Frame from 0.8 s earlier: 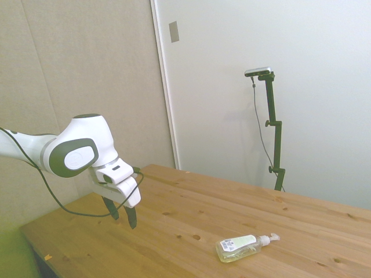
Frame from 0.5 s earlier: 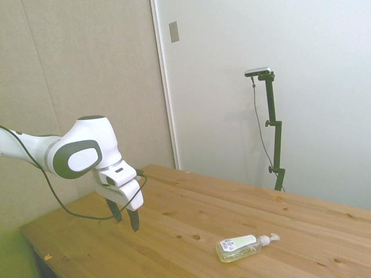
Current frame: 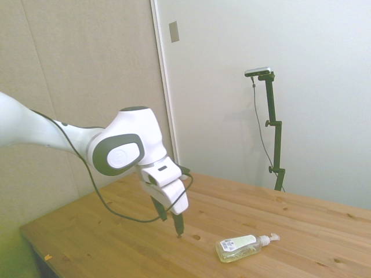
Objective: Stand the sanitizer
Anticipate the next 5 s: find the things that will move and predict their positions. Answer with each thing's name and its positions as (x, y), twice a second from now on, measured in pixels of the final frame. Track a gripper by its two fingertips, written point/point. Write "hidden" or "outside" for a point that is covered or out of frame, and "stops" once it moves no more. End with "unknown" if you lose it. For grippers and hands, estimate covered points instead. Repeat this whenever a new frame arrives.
clear sanitizer pump bottle: (243, 247) (243, 247) (243, 247) (243, 247) (243, 247) (243, 247) (243, 247) (244, 249) (245, 252) (239, 235) (231, 214)
gripper: (178, 230)/(164, 218) (222, 231)/(208, 216) (255, 234)/(240, 217) (274, 238)/(257, 220) (280, 249)/(263, 230) (281, 249)/(264, 231) (274, 247)/(262, 234) (273, 246)/(269, 242) (273, 244)/(270, 241) (265, 206)/(263, 205) (248, 187)/(247, 185)

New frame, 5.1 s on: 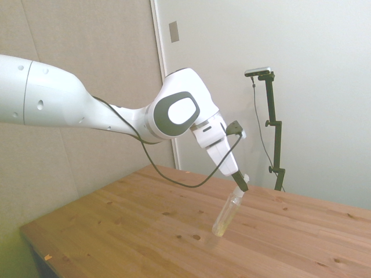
clear sanitizer pump bottle: (230, 210) (225, 204) (229, 200) (238, 199) (239, 202) (238, 204) (236, 204) (232, 206) stops
gripper: (245, 187)/(244, 185) (233, 184)/(233, 182) (233, 175)/(234, 174) (241, 173)/(242, 172) (240, 177)/(241, 176) (239, 179)/(240, 179) (236, 181)/(238, 180) (229, 183)/(234, 178) (221, 179)/(227, 172) (204, 177)/(207, 169) (186, 176)/(182, 169)

